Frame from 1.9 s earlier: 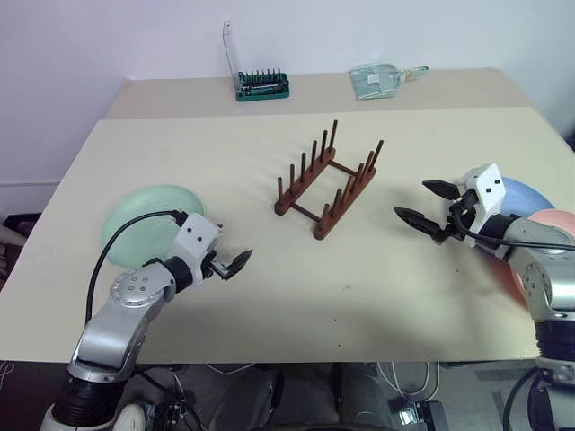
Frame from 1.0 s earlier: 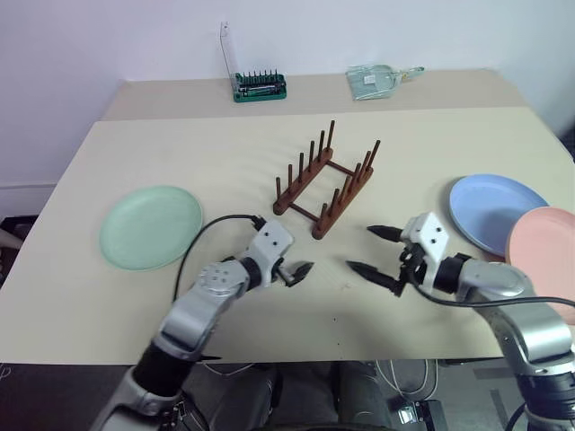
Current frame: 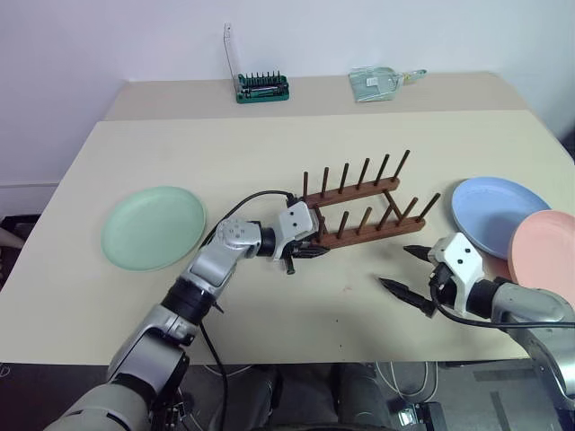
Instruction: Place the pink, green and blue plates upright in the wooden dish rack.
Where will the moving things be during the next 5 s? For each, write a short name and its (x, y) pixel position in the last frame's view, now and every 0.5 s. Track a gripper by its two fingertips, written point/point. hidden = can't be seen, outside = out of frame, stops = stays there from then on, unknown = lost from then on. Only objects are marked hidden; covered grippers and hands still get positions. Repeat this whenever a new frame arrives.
wooden dish rack: (363, 207) (371, 216) (372, 214) (369, 201) (367, 193) (367, 192) (367, 192) (367, 192) (367, 192) (367, 192) (362, 191)
pink plate: (559, 266) (559, 266) (559, 266) (559, 266) (559, 266) (557, 264) (552, 254) (496, 106) (445, 104) (432, 137) (423, 150)
left gripper: (330, 250)/(316, 224) (327, 255)/(318, 226) (336, 256)/(329, 237) (338, 241)/(332, 233) (328, 233)/(324, 229) (344, 244)/(341, 240) (346, 247)/(344, 242) (342, 245)/(340, 241) (337, 244)/(334, 239) (337, 241)/(335, 237) (320, 213)/(306, 198)
right gripper: (378, 278)/(402, 248) (396, 276)/(415, 254) (407, 255)/(419, 244) (409, 232)/(417, 228) (407, 229)/(422, 218) (462, 264)/(491, 254) (499, 265)/(511, 259) (480, 138)/(486, 133) (448, 118)/(455, 115) (442, 111)/(459, 107) (465, 128)/(493, 108)

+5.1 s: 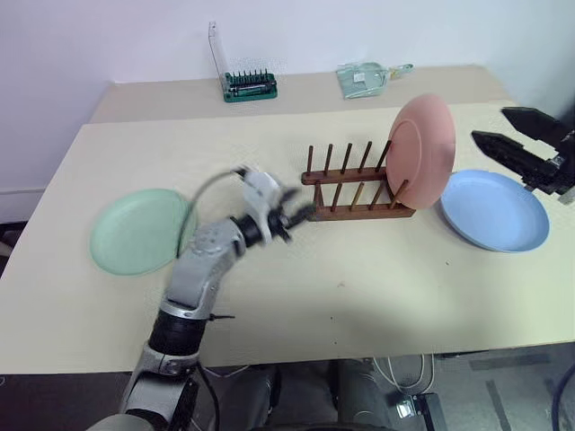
wooden dish rack: (361, 190) (363, 191) (366, 191) (361, 191) (351, 190) stops
pink plate: (421, 152) (421, 154) (426, 156) (420, 155) (410, 153) (410, 152) (407, 151) (403, 150) (407, 151) (410, 152) (405, 150)
green plate: (146, 231) (151, 228) (165, 220) (232, 172) (281, 136) (303, 98) (342, 63) (362, 117) (362, 145) (366, 154) (361, 153)
blue plate: (494, 210) (494, 214) (497, 217) (492, 214) (483, 209) (483, 208) (479, 206) (476, 205) (480, 207) (485, 207) (484, 202)
left gripper: (315, 207)/(299, 189) (135, 176)/(88, 185) (132, 217)/(116, 218) (184, 171)/(181, 167) (230, 117)/(215, 118) (226, 123)/(190, 126) (236, 177)/(199, 164) (293, 248)/(271, 216) (295, 248)/(273, 216) (297, 250)/(275, 217) (300, 250)/(278, 217)
right gripper: (471, 133)/(500, 110) (351, 232)/(362, 191) (324, 241)/(336, 201) (295, 224)/(304, 172) (277, 199)/(278, 167) (298, 145)/(299, 139) (334, 88)/(340, 84) (359, 105)/(364, 103) (385, 117)/(401, 103) (443, 150)/(469, 125) (450, 209)/(461, 200)

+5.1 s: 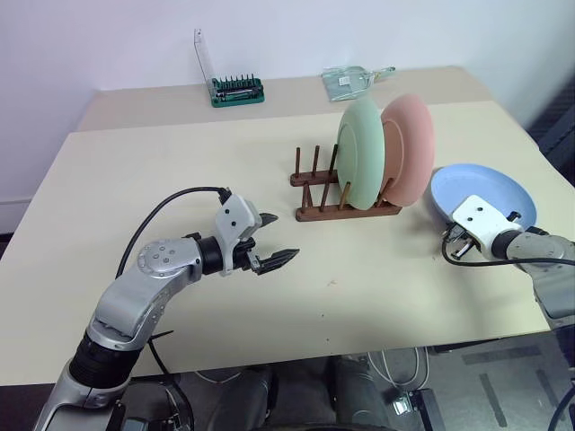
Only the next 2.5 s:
blue plate: (483, 201) (429, 3) (302, 93) (305, 109) (305, 124) (313, 156)
left gripper: (300, 250)/(279, 217) (286, 252)/(265, 221) (283, 255)/(262, 224) stops
right gripper: (452, 221)/(459, 215) (420, 0)/(427, 0) (296, 79)/(301, 76) (296, 90)/(301, 87) (298, 101)/(303, 98) (332, 148)/(350, 124)

